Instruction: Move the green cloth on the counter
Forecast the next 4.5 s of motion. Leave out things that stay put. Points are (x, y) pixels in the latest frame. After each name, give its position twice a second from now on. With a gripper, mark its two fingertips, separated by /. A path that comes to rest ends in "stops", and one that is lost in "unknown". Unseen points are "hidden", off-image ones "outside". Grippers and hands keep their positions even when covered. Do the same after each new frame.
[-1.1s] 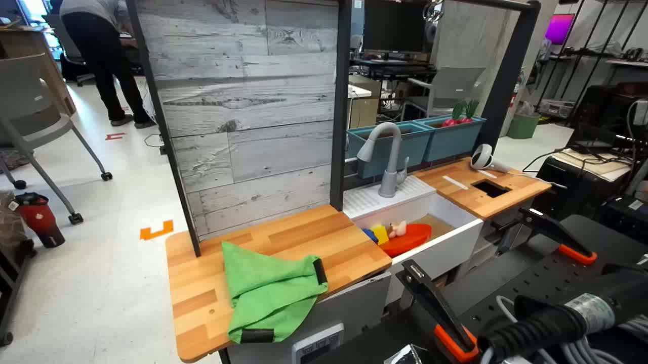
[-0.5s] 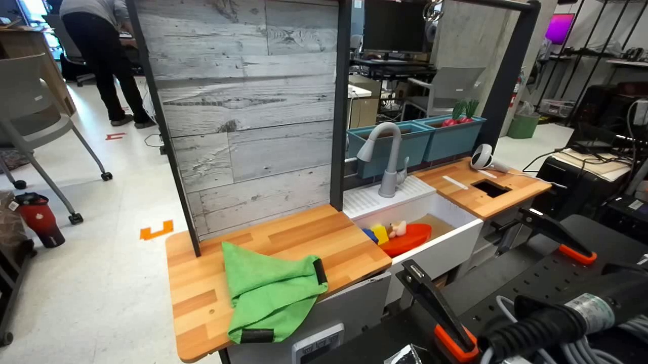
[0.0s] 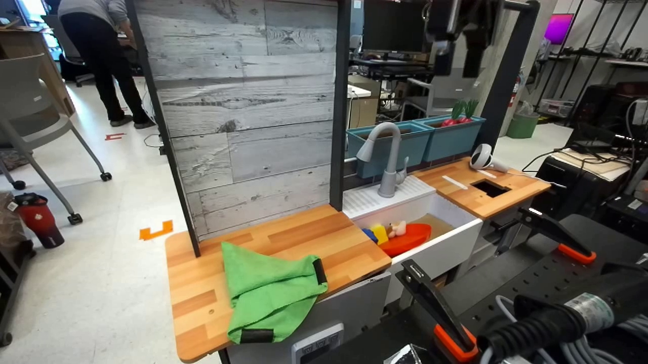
green cloth: (270, 290) (270, 290) (270, 290) (270, 290) (270, 290) (269, 289) (271, 281) (284, 265) (308, 246) (331, 227)
gripper: (472, 77)/(445, 77) (388, 182)/(360, 203) (372, 201)/(344, 225) (333, 222)/(297, 247) (303, 262)/(264, 291) (285, 284)/(246, 315) (285, 283)/(251, 315) (294, 257)/(262, 282) (326, 236)/(297, 253) (338, 229)/(308, 241)

